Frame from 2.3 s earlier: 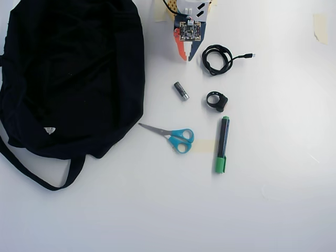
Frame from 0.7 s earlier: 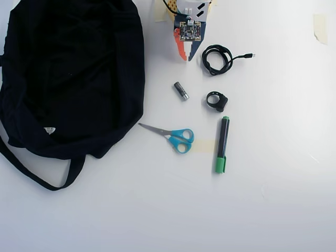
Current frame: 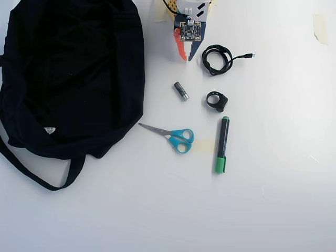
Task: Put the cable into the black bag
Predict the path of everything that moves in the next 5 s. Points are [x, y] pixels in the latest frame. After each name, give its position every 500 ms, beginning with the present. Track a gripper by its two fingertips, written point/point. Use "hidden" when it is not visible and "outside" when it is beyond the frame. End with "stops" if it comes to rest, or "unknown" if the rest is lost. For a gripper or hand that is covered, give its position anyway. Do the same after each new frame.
gripper: [189, 63]/[189, 63] [197, 83]/[197, 83] [213, 104]/[213, 104] [220, 147]/[220, 147] [224, 148]/[224, 148] [209, 130]/[209, 130] [210, 83]/[210, 83] [208, 76]/[208, 76] [215, 75]/[215, 75] [225, 70]/[225, 70] [235, 63]/[235, 63]

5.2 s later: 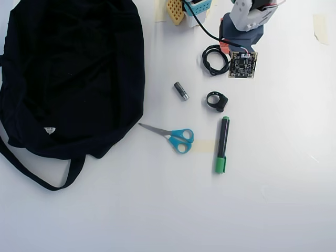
coiled black USB cable: [221, 59] [221, 59] [221, 59] [221, 59] [221, 59] [221, 59] [221, 59] [221, 59] [221, 59] [226, 63] [230, 65]
gripper: [234, 64]/[234, 64] [233, 65]/[233, 65] [226, 63]/[226, 63] [223, 63]/[223, 63] [222, 64]/[213, 74] [220, 66]/[207, 78] [219, 70]/[206, 82] [217, 69]/[205, 81] [217, 70]/[211, 75] [217, 69]/[216, 70] [219, 71]/[218, 71]

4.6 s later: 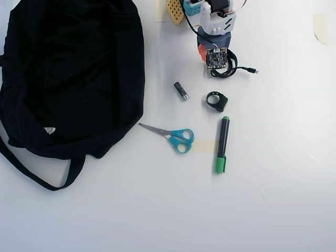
coiled black USB cable: [227, 64] [232, 66] [239, 61] [222, 58] [191, 59] [141, 55] [88, 48] [68, 49] [70, 54] stops
gripper: [217, 69]/[216, 70] [221, 72]/[220, 73] [229, 66]/[228, 67] [219, 65]/[218, 66] [182, 64]/[181, 64] [121, 55]/[120, 55] [68, 35]/[67, 35] [65, 43]/[55, 35] [169, 86]/[169, 86] [196, 73]/[196, 73] [196, 68]/[196, 68]

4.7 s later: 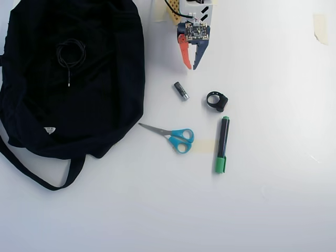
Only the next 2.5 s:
gripper: [195, 73]/[195, 73] [195, 63]/[195, 63] stops

